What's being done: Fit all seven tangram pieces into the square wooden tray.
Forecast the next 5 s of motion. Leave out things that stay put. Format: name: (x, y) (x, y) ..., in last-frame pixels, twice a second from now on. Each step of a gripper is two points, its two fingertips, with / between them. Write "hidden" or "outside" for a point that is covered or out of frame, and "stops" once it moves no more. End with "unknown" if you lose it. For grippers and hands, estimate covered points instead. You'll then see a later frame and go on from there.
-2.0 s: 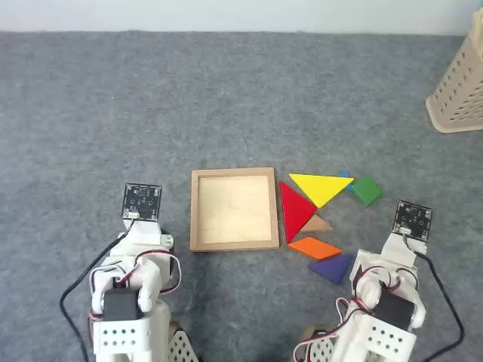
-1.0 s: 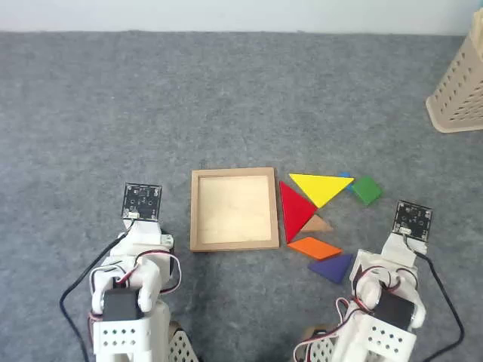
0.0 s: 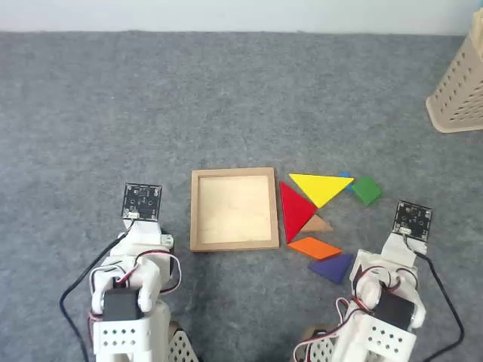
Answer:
large yellow triangle: (321, 188) (321, 188) (321, 188) (321, 188) (321, 188) (320, 188) (326, 189) (342, 197) (348, 202) (349, 202) hidden
right gripper: (380, 256)/(386, 259) (375, 248)/(382, 249) (358, 236)/(367, 232) (341, 214)/(352, 205) (323, 193)/(337, 178) (323, 200)/(340, 177) (327, 201)/(345, 179) (339, 196)/(358, 181) (341, 196)/(361, 181) (341, 202)/(361, 185) (341, 211)/(361, 190)

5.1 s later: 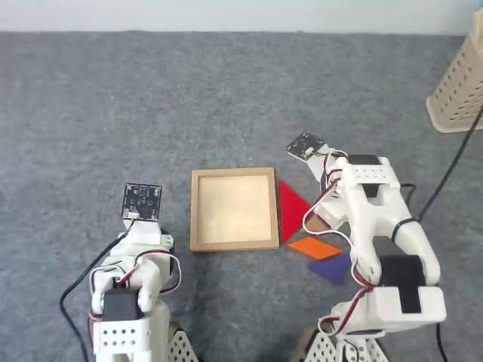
large yellow triangle: hidden hidden (350, 208) (347, 210) hidden hidden hidden hidden hidden (233, 194) (231, 193)
right gripper: (340, 213)/(361, 192) (340, 215)/(360, 194) (340, 214)/(360, 195) (340, 207)/(364, 198) (323, 201)/(346, 191) (306, 196)/(328, 184) (282, 194)/(300, 180) (239, 206)/(246, 182) (243, 204)/(251, 181) (258, 197)/(273, 181) (264, 206)/(280, 191)

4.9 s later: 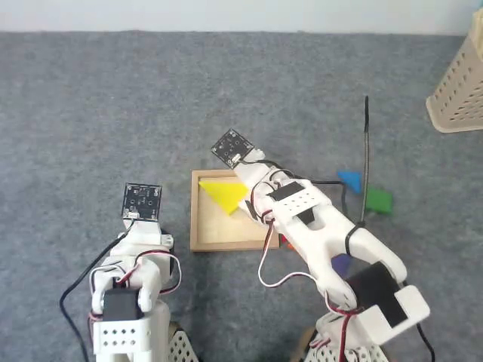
square wooden tray: (235, 209) (239, 208) (247, 205) (257, 205) (262, 205) (263, 205) (265, 206) (270, 208) (274, 208) (272, 208) (262, 206)
large yellow triangle: (230, 193) (237, 190) (248, 187) (260, 186) (266, 186) (267, 186) (269, 186) (273, 188) (275, 189) (273, 189) (262, 187)
large red triangle: (294, 210) (296, 211) (301, 213) (308, 213) (313, 212) (314, 211) (318, 210) (327, 207) (330, 205) stops
orange parallelogram: (315, 248) (315, 248) (315, 248) (315, 248) (316, 249) (316, 249) (320, 250) (328, 253) stops
right gripper: (260, 209)/(276, 192) (275, 198)/(292, 187) (286, 197)/(303, 188) (299, 200)/(314, 193) (308, 201)/(321, 195) (297, 217)/(308, 211) (286, 228)/(296, 221) (283, 231)/(292, 226) (298, 224)/(307, 220) (305, 219)/(314, 216) (300, 218)/(308, 214)

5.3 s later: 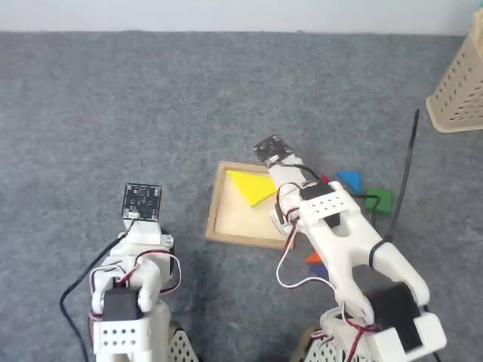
square wooden tray: (256, 204) (263, 221) (265, 205) (272, 200) stops
large yellow triangle: (256, 186) (252, 211) (255, 192) (265, 187) (267, 184) (269, 181) stops
large red triangle: (331, 204) (338, 195) (339, 195) hidden hidden (341, 195) stops
right gripper: (297, 218)/(305, 213) (308, 212)/(316, 207) (311, 208)/(320, 206) (316, 207)/(325, 205) (305, 193)/(314, 191) (295, 178)/(304, 176) (303, 175)/(314, 172) (324, 179)/(338, 175) (335, 187)/(355, 181) (333, 193)/(358, 185) (333, 192)/(359, 185)

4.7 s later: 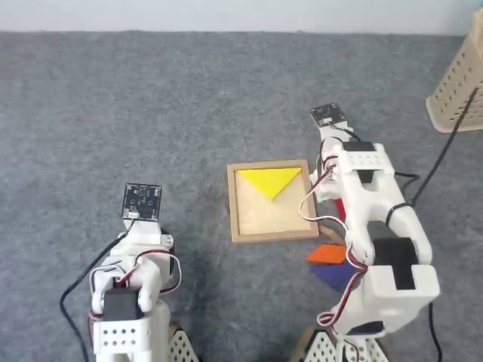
right gripper: (331, 193)/(356, 185) (335, 192)/(361, 184) (339, 191)/(366, 184) (337, 190)/(363, 182) (330, 195)/(354, 183) (331, 197)/(355, 185) (334, 197)/(359, 185) (336, 197)/(361, 186) (336, 196)/(361, 186) (340, 194)/(364, 184) (342, 196)/(367, 185)

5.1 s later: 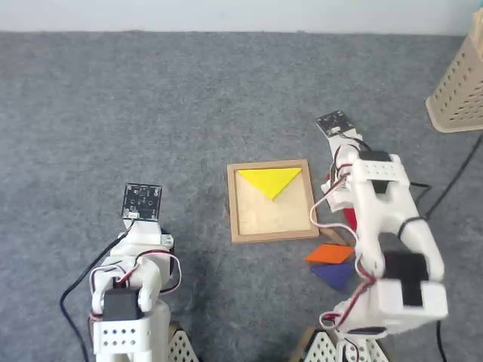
large red triangle: (350, 198) (350, 198) (349, 198) (341, 202) hidden (371, 186) (365, 185) (354, 182) (336, 194) stops
small blue triangle: hidden hidden hidden hidden (365, 151) (365, 151) (363, 151) (355, 149) hidden hidden hidden
green square: hidden hidden hidden hidden (404, 207) (404, 207) (400, 208) (392, 210) (395, 207) hidden hidden
right gripper: (341, 198)/(366, 186) (345, 199)/(367, 187) (347, 199)/(366, 189) (340, 201)/(358, 191) (321, 192)/(339, 183) (357, 177)/(376, 174) (361, 182)/(379, 172) (347, 184)/(364, 171) (329, 201)/(346, 187) (328, 196)/(346, 184) (327, 192)/(346, 182)

